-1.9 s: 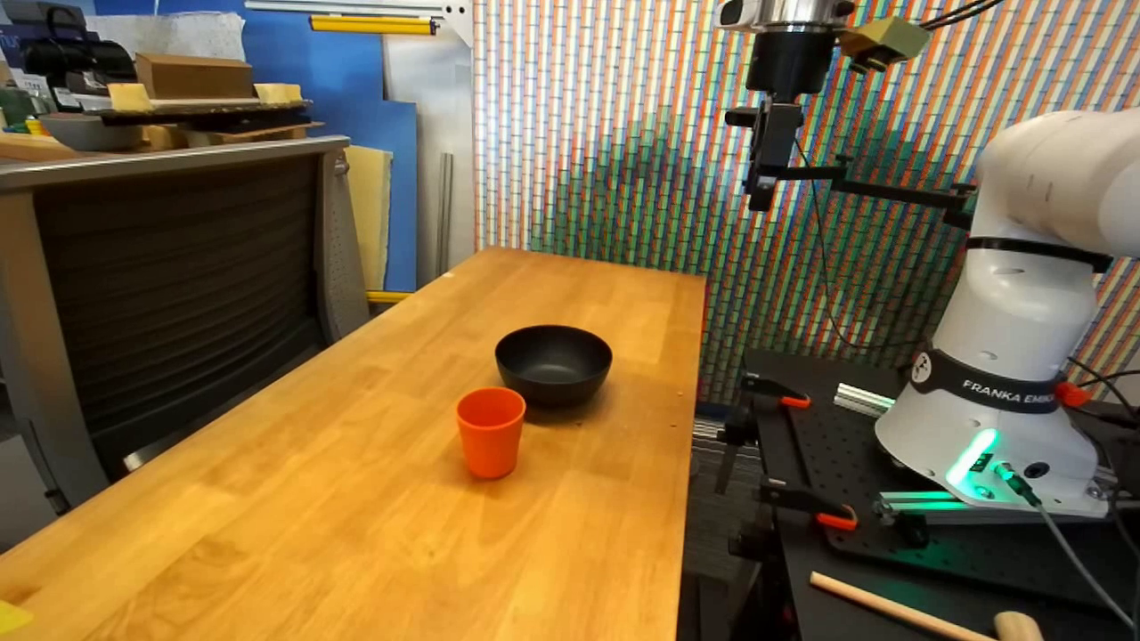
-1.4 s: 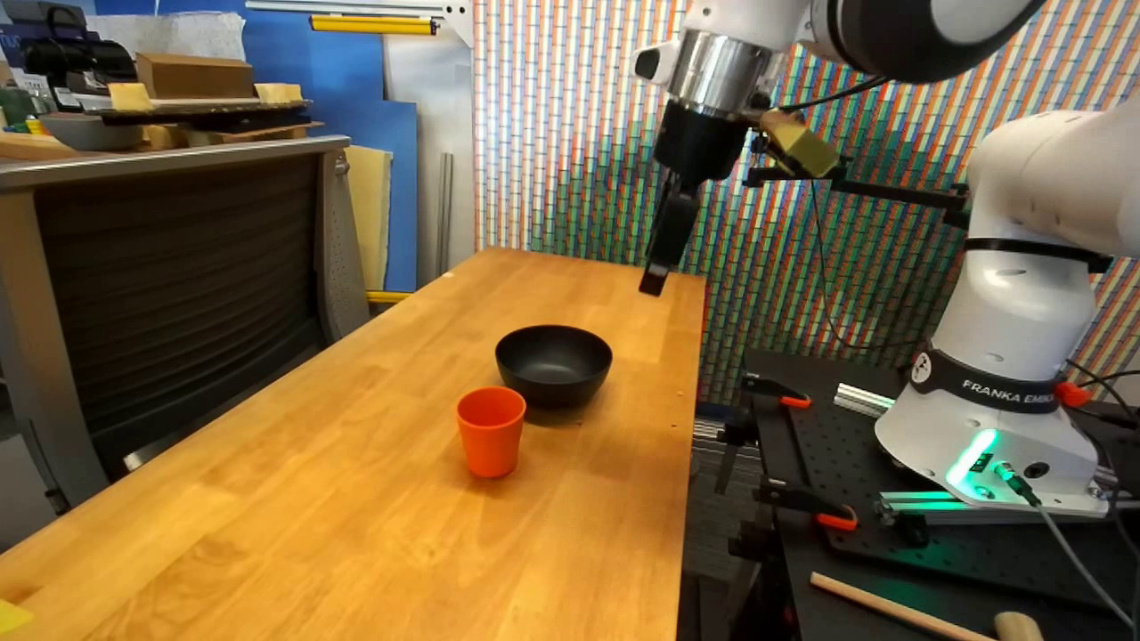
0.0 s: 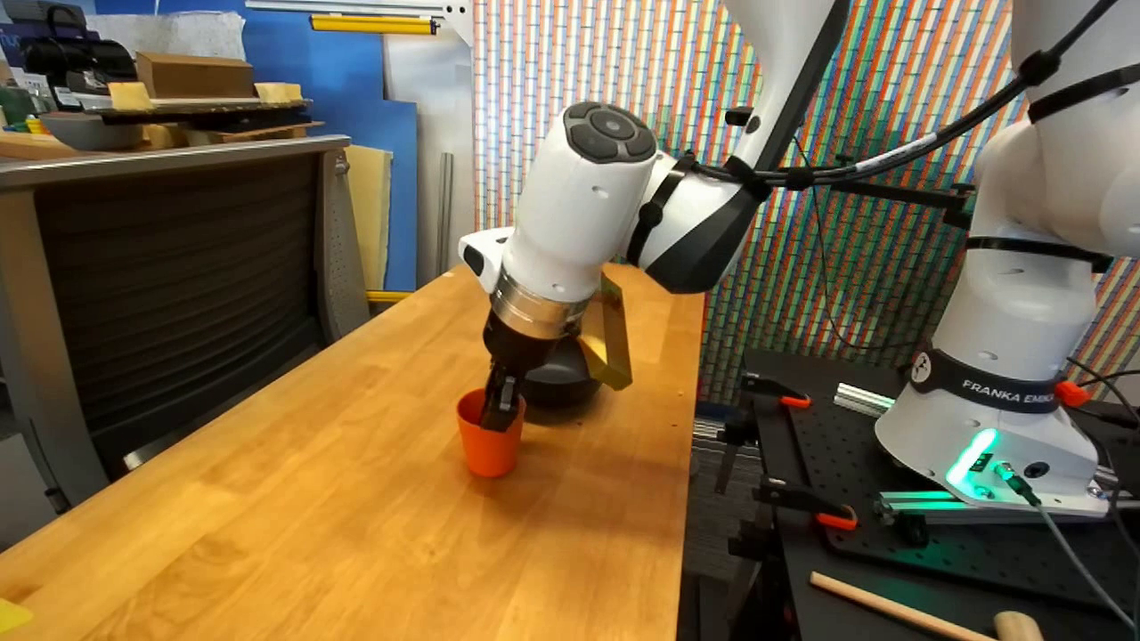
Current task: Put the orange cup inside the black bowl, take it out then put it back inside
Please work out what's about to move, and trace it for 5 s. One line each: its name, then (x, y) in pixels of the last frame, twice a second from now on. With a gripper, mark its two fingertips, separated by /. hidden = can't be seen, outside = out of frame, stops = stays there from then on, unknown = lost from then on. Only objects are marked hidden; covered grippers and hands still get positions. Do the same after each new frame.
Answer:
orange cup: (492, 431) (477, 424) (500, 367) (549, 307) (567, 342) (559, 365) (554, 364) (552, 367) (538, 369) (529, 408) (545, 471)
black bowl: (554, 365) (554, 365) (554, 365) (554, 365) (554, 365) (554, 365) (554, 365) (554, 367) (546, 382) (537, 394) (536, 394)
gripper: (490, 392)/(484, 431) (479, 417)/(477, 424) (483, 353)/(481, 356) (575, 288)/(574, 290) (582, 341)/(580, 343) (580, 363)/(561, 372) (569, 337)/(535, 354) (574, 358)/(561, 366) (557, 367)/(555, 370) (508, 366)/(507, 370) (559, 462)/(559, 467)

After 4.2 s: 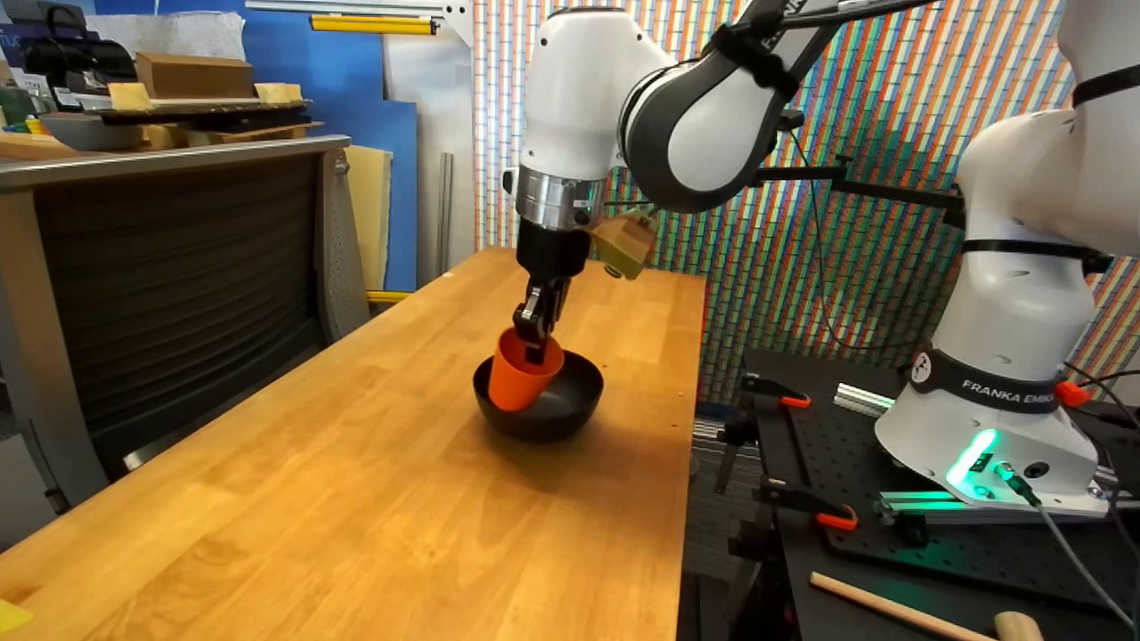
orange cup: (524, 369) (532, 434) (561, 494) (568, 509) (566, 511) (566, 511) (566, 511) (548, 484) (529, 458) (509, 426) (488, 342)
gripper: (536, 359)/(535, 362) (514, 395)/(513, 399) (572, 484)/(572, 489) (565, 471)/(569, 504) (540, 437)/(550, 502) (533, 420)/(543, 485) (551, 419)/(567, 482) (567, 454)/(581, 501) (562, 475)/(564, 485) (511, 404)/(511, 407) (492, 321)/(492, 324)

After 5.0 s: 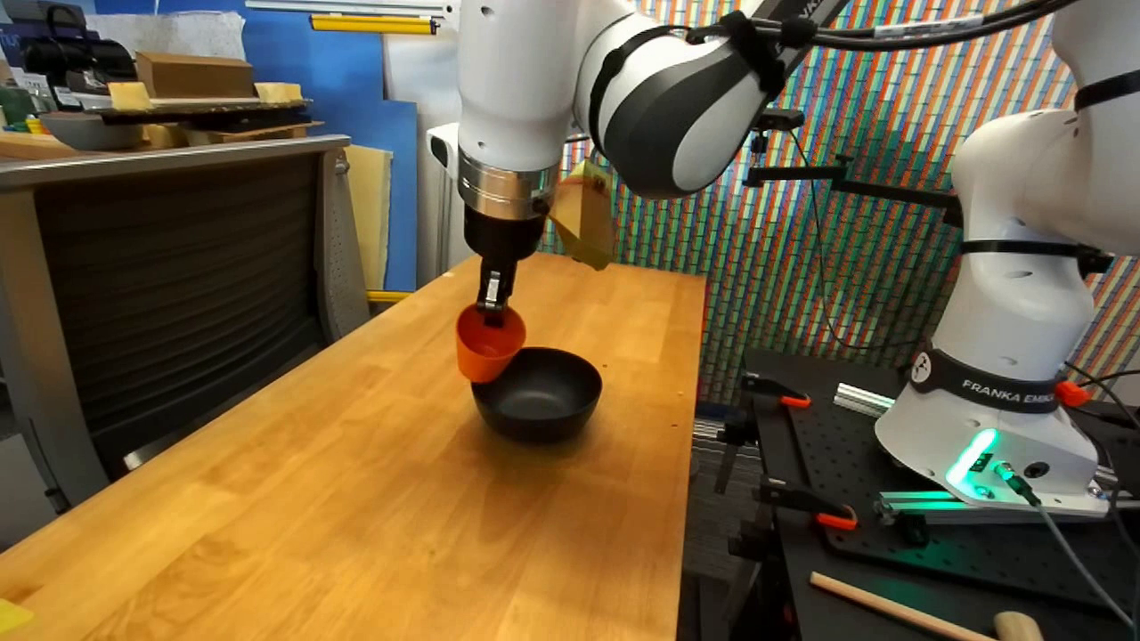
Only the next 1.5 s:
orange cup: (488, 342) (535, 374) (540, 397) (551, 394)
gripper: (492, 321)/(492, 324) (541, 349)/(540, 351) (556, 379)/(553, 386) (543, 327)/(530, 357)

